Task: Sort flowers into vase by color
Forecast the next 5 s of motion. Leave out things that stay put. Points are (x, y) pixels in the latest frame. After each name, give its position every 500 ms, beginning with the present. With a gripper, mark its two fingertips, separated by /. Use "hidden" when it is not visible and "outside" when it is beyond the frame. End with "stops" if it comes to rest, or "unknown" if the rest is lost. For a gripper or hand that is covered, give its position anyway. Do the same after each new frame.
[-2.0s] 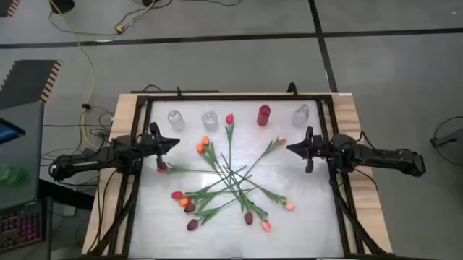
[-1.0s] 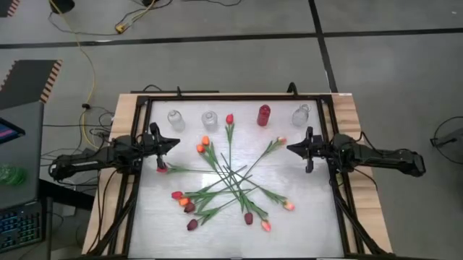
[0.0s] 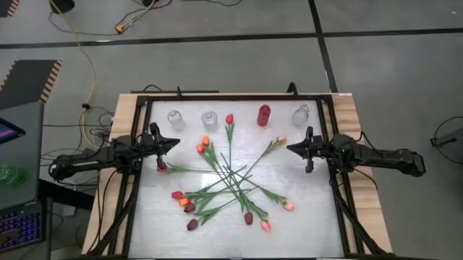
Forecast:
red tulip: (185, 170) (185, 170) (185, 170) (185, 170) (185, 170) (185, 170) (185, 170) (185, 170) (185, 169) (187, 165) (198, 155)
robot's left gripper: (180, 141)/(180, 141) (180, 141)/(180, 141) (179, 136)/(179, 139) (182, 144)/(180, 143) (189, 145)/(189, 147) (194, 157)/(194, 162) (189, 164)/(189, 169) (186, 166)/(186, 172) (184, 168)/(184, 171) (186, 167)/(186, 167) (197, 155)/(197, 155)
robot's right gripper: (287, 148)/(287, 147) (287, 147)/(287, 146) (287, 144)/(288, 139) (287, 145)/(288, 138) (287, 145)/(288, 138) (287, 145)/(288, 138) (287, 145)/(288, 138) (287, 145)/(288, 138) (287, 145)/(288, 138) (291, 139)/(292, 133) (283, 136)/(284, 128)

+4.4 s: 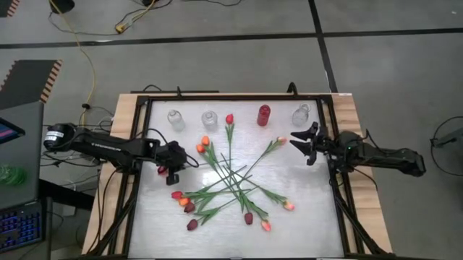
red tulip: (184, 167) (196, 157) (208, 148) (218, 141) (222, 144) (226, 147) (229, 149) (230, 148) (232, 148) (241, 139) (262, 117)
robot's left gripper: (185, 168)/(185, 168) (196, 158)/(196, 158) (206, 147)/(207, 147) (222, 142)/(223, 142) (231, 148)/(232, 147) (232, 149)/(232, 149) (232, 150)/(232, 150) (232, 150)/(232, 150) (231, 149)/(233, 148) (229, 130)/(230, 132) (224, 121)/(225, 125)
robot's right gripper: (290, 141)/(291, 133) (285, 137)/(287, 129) (268, 131)/(270, 122) (243, 134)/(244, 125) (231, 147)/(229, 139) (233, 146)/(232, 139) (234, 145)/(232, 138) (233, 143)/(233, 141) (233, 144)/(233, 144) (244, 138)/(244, 137) (270, 104)/(270, 103)

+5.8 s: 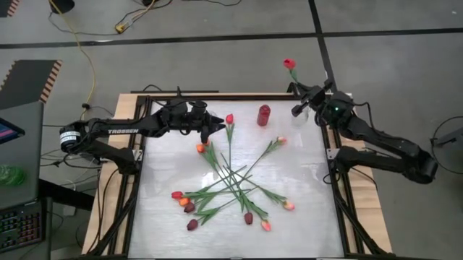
red tulip: (296, 82) (296, 82) (297, 88) (302, 94) stops
robot's left gripper: (224, 121)/(225, 125) (224, 121)/(225, 126) (224, 122)/(225, 126) (224, 122)/(225, 126) (224, 122)/(225, 126) (224, 122)/(225, 126) (223, 125)/(225, 129) (224, 137)/(225, 142) (212, 162)/(214, 166) (216, 148)/(219, 153) (222, 142)/(226, 145)
robot's right gripper: (296, 84)/(296, 83) (295, 87)/(296, 86) (298, 88)/(300, 86) (301, 94)/(307, 90) (309, 104)/(316, 98) (313, 116)/(320, 111) (305, 129)/(311, 123) (299, 140)/(304, 133) (293, 145)/(297, 138) (284, 148)/(288, 140) (279, 147)/(283, 140)

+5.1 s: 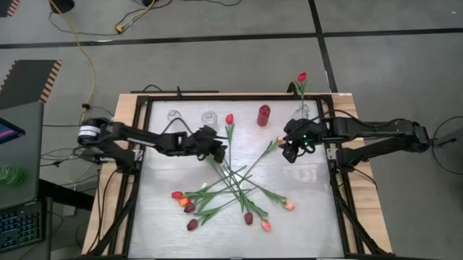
red tulip: (230, 141) (230, 141) (230, 141) (234, 142) (238, 136) (243, 122) (247, 108) (249, 109) (250, 111) (252, 113) (252, 116)
robot's left gripper: (224, 143)/(228, 146) (229, 146)/(234, 150) (230, 148)/(234, 150) (233, 149)/(233, 149) (236, 140)/(236, 140) (237, 124)/(237, 124) (244, 115)/(244, 115) (246, 114)/(246, 114) (248, 118)/(248, 119) (248, 121)/(248, 121) (249, 124)/(249, 124)
robot's right gripper: (279, 146)/(283, 139) (278, 145)/(283, 138) (278, 145)/(283, 138) (279, 144)/(283, 137) (285, 129)/(289, 123) (278, 122)/(282, 115) (259, 114)/(263, 106) (250, 116)/(253, 107) stops

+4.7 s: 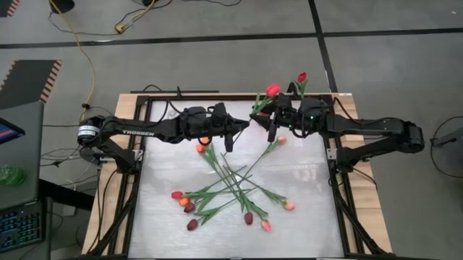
red tulip: (252, 115) (252, 117) (277, 109) (315, 99) (339, 97) (341, 98) (333, 97) (326, 101) (321, 103) (316, 105) (316, 105)
robot's right gripper: (250, 114)/(253, 107) (251, 112)/(252, 111) (272, 108)/(272, 107) (311, 95)/(311, 94) (329, 96)/(330, 95) (333, 96)/(334, 96) (328, 95)/(329, 94) (323, 97)/(325, 96) (319, 100)/(321, 99) (316, 100)/(321, 96) (316, 101)/(326, 94)

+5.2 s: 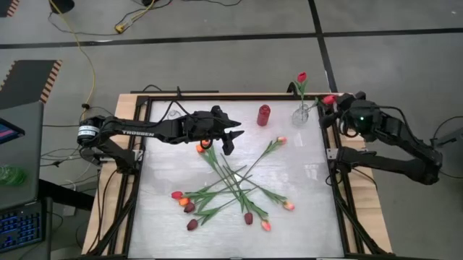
pink tulip: (263, 156) (263, 156) (263, 156) (263, 156) (262, 157) (262, 157) (261, 158) (260, 160) (260, 158) (262, 154) (273, 145)
pink tulip: (250, 203) (250, 203) (250, 203) (250, 203) (250, 203) (250, 203) (250, 204) (250, 204) (248, 198) (248, 194) (248, 193)
robot's left gripper: (241, 125)/(244, 131) (240, 125)/(243, 132) (240, 127)/(243, 133) (255, 132)/(258, 138) (266, 140)/(268, 146) (266, 144)/(268, 150) (266, 150)/(268, 156) (265, 153)/(267, 158) (265, 155)/(265, 155) (268, 151)/(268, 151) (280, 138)/(280, 138)
robot's right gripper: (320, 103)/(331, 96) (322, 117)/(330, 110) (317, 131)/(323, 126) stops

